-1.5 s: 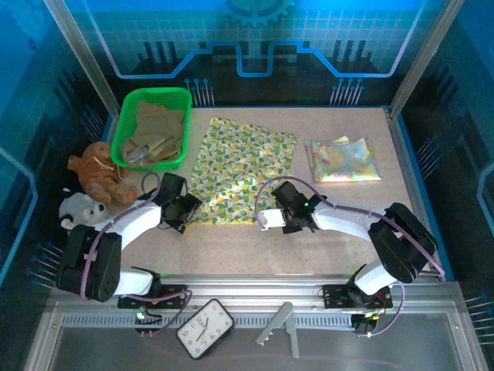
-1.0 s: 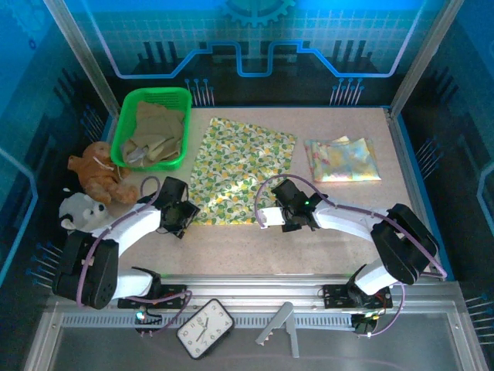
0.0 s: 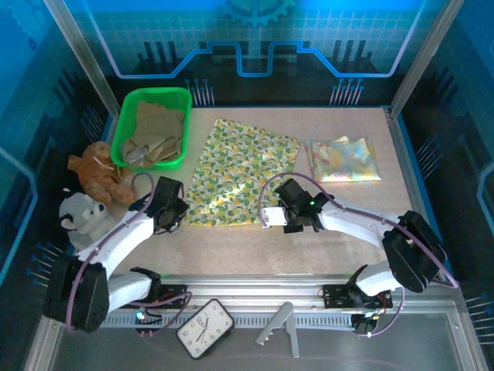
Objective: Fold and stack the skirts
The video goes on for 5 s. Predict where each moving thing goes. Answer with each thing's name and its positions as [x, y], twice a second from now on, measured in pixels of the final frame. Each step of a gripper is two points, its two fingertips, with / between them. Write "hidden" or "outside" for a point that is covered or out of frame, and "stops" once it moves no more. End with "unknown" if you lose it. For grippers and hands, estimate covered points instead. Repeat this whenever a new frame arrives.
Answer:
lemon-print skirt: [242, 175] [242, 175] [243, 175] [241, 175] [235, 174] [231, 173] [230, 167] [230, 165] [245, 181] [250, 187] [246, 184]
robot's left gripper: [180, 213]/[180, 213] [182, 225]/[189, 215] [183, 226]/[190, 219] [188, 209]/[189, 208] [172, 208]/[173, 208] [185, 148]/[185, 147] [190, 135]/[190, 135] [209, 137]/[209, 137] [212, 185]/[212, 185] [199, 175]/[200, 175] [189, 158]/[189, 157]
robot's right gripper: [281, 219]/[281, 218] [281, 218]/[281, 218] [281, 219]/[281, 219] [283, 219]/[283, 219] [278, 210]/[278, 210] [280, 170]/[280, 170] [275, 158]/[275, 158] [276, 161]/[277, 160] [297, 196]/[297, 196] [307, 181]/[307, 181] [300, 162]/[300, 161]

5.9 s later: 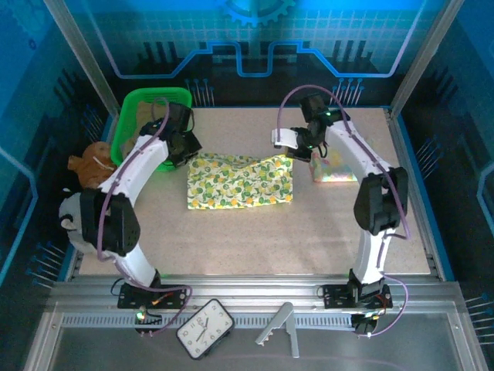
robot's left gripper: [192, 154]/[192, 154] [195, 152]/[201, 148] [200, 154]/[223, 140] [220, 182]/[236, 163] [208, 196]/[223, 176] [210, 169]/[225, 150] [217, 163]/[231, 144] [215, 164]/[229, 145] [220, 198]/[235, 179] [202, 197]/[220, 180] [208, 191]/[224, 180]
robot's right gripper: [287, 154]/[287, 154] [286, 160]/[286, 157] [295, 153]/[312, 137] [256, 169]/[276, 176] [255, 183]/[273, 193] [252, 156]/[271, 166] [251, 146]/[269, 157] [268, 150]/[288, 160] [257, 180]/[276, 191] [261, 179]/[281, 188] [291, 182]/[307, 194]

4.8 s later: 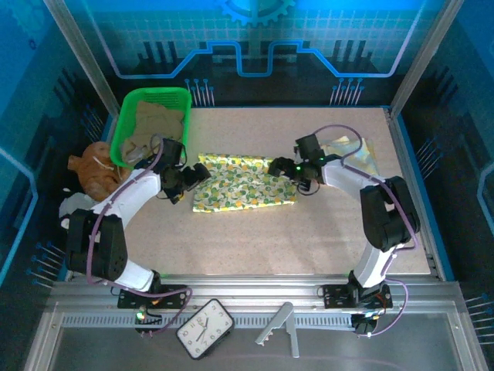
lemon-print skirt: [245, 182] [245, 183] [246, 184] [247, 184] [245, 182] [240, 183] [237, 186] [235, 188] [228, 190] [228, 190] [231, 196]
robot's left gripper: [186, 194]/[207, 179] [246, 187]/[254, 183] [259, 198]/[264, 195] [257, 197]/[264, 193] [208, 188]/[217, 181] [216, 190]/[218, 188] [217, 190]/[217, 190] [211, 193]/[212, 192] [183, 190]/[193, 184] [220, 188]/[226, 183] [219, 198]/[225, 194]
robot's right gripper: [272, 173]/[292, 182] [289, 191]/[300, 202] [285, 188]/[292, 197] [291, 196]/[293, 198] [298, 184]/[299, 184] [241, 175]/[242, 174] [233, 191]/[234, 190] [228, 197]/[229, 196] [228, 181]/[233, 178] [240, 167]/[241, 167] [255, 189]/[255, 189]

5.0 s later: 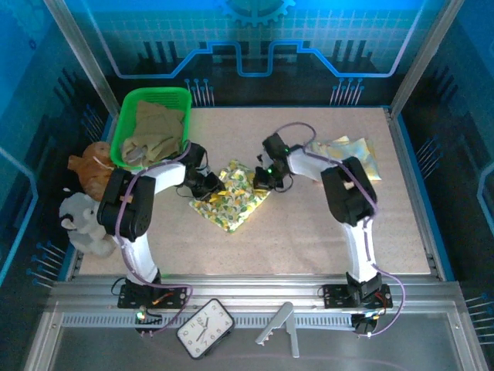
lemon-print skirt: [231, 196] [232, 194] [233, 193] [233, 193] [231, 189] [231, 188] [231, 186] stops
robot's left gripper: [220, 197]/[225, 193] [212, 180]/[227, 172] [195, 190]/[218, 178] [195, 190]/[218, 178] [188, 181]/[211, 169] [193, 195]/[209, 188] [200, 187]/[207, 184] [200, 187]/[207, 184] [191, 181]/[208, 175] [217, 181]/[230, 172] [216, 191]/[227, 182]
robot's right gripper: [255, 190]/[256, 190] [256, 192]/[266, 196] [250, 177]/[264, 176] [250, 176]/[251, 176] [238, 165]/[239, 165] [240, 169]/[241, 169] [247, 164]/[254, 163] [250, 184]/[250, 184] [252, 175]/[263, 176] [253, 174]/[269, 177] [248, 177]/[262, 181]

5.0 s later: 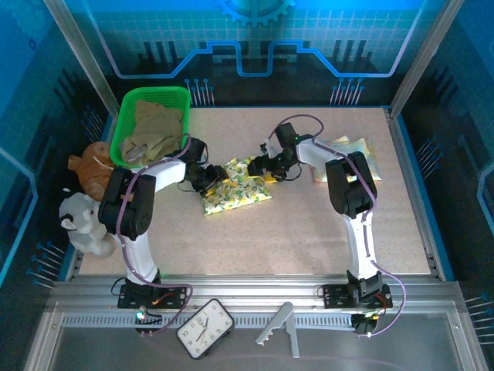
lemon-print skirt: [235, 186] [234, 186] [259, 172] [284, 157] [310, 142] [315, 139] [328, 146] [335, 157] [338, 148] [342, 156] [342, 156]
robot's left gripper: [216, 191]/[227, 182] [216, 191]/[227, 181] [192, 192]/[210, 175] stops
robot's right gripper: [248, 177]/[262, 180] [251, 186]/[252, 186] [275, 174]/[276, 174] [310, 147]/[310, 147] [317, 135]/[317, 135] [319, 133]/[320, 133] [340, 133]/[340, 133] [348, 157]/[349, 157] [353, 143]/[354, 143] [362, 148]/[387, 144] [315, 158]/[338, 154]

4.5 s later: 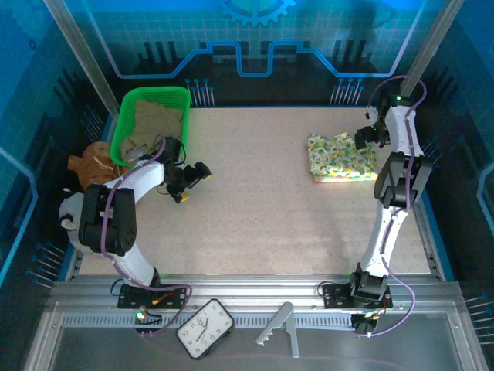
lemon-print skirt: [342, 156] [342, 156] [343, 156] [345, 157] [347, 156] [347, 156] [350, 155] [353, 154] stops
folded pastel skirts: [343, 160] [343, 160] [343, 160] [345, 161] [346, 161] [346, 161] [349, 160] [352, 158] stops
robot's left gripper: [190, 195]/[209, 178] [190, 193]/[209, 176] [191, 194]/[209, 177] [191, 195]/[210, 178] [191, 195]/[209, 178] [191, 195]/[209, 178] [191, 196]/[210, 179] [191, 197]/[210, 180] [190, 168]/[209, 152] [138, 145]/[162, 129] [156, 139]/[157, 139]
robot's right gripper: [362, 147]/[387, 144] [315, 158]/[338, 154] [307, 167]/[328, 161] [320, 171]/[326, 168] [330, 168]/[337, 164] [320, 162]/[335, 158] [330, 161]/[343, 162] [330, 157]/[347, 163] [334, 143]/[353, 150] [340, 123]/[367, 132] [345, 145]/[372, 154]

